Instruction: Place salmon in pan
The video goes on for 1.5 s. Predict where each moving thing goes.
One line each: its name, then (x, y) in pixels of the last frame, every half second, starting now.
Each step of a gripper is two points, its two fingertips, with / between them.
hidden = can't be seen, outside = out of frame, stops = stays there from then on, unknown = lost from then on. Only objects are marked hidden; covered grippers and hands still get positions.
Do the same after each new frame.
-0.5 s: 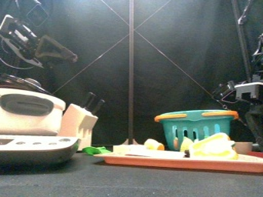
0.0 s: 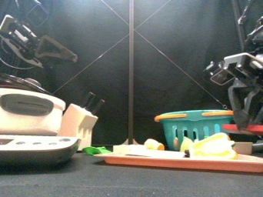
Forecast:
red salmon slice: (246, 130) (231, 123) (227, 136) (222, 147)
right gripper: (241, 130)/(247, 129) (224, 122)/(235, 122) (221, 135)/(230, 135) (218, 146)/(227, 146)

